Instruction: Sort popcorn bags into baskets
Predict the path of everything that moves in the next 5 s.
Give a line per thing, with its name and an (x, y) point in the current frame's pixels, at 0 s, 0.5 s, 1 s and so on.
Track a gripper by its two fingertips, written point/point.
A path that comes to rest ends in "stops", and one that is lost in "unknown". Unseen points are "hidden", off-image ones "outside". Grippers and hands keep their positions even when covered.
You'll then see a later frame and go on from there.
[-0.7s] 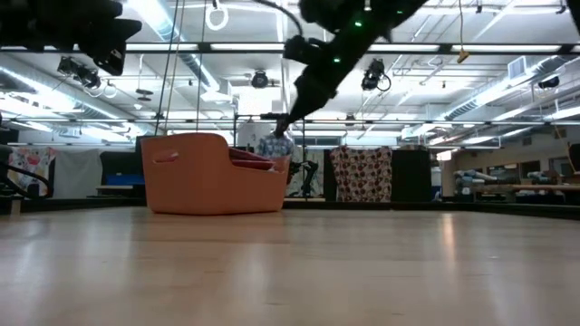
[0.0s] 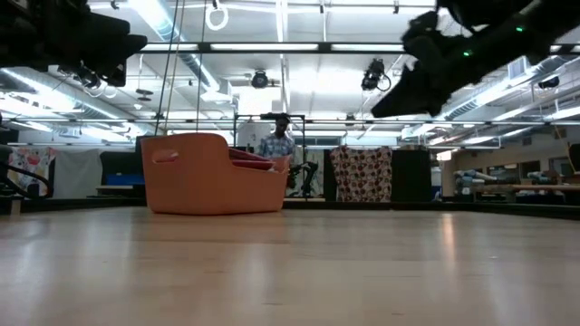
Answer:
robot's right gripper: (367, 112)/(369, 114) (403, 100)/(404, 103) (417, 99)/(418, 103) (427, 72)/(426, 74) (440, 66)/(440, 69) (446, 77)/(445, 79) (445, 93)/(445, 95) (446, 103)/(446, 104) stops

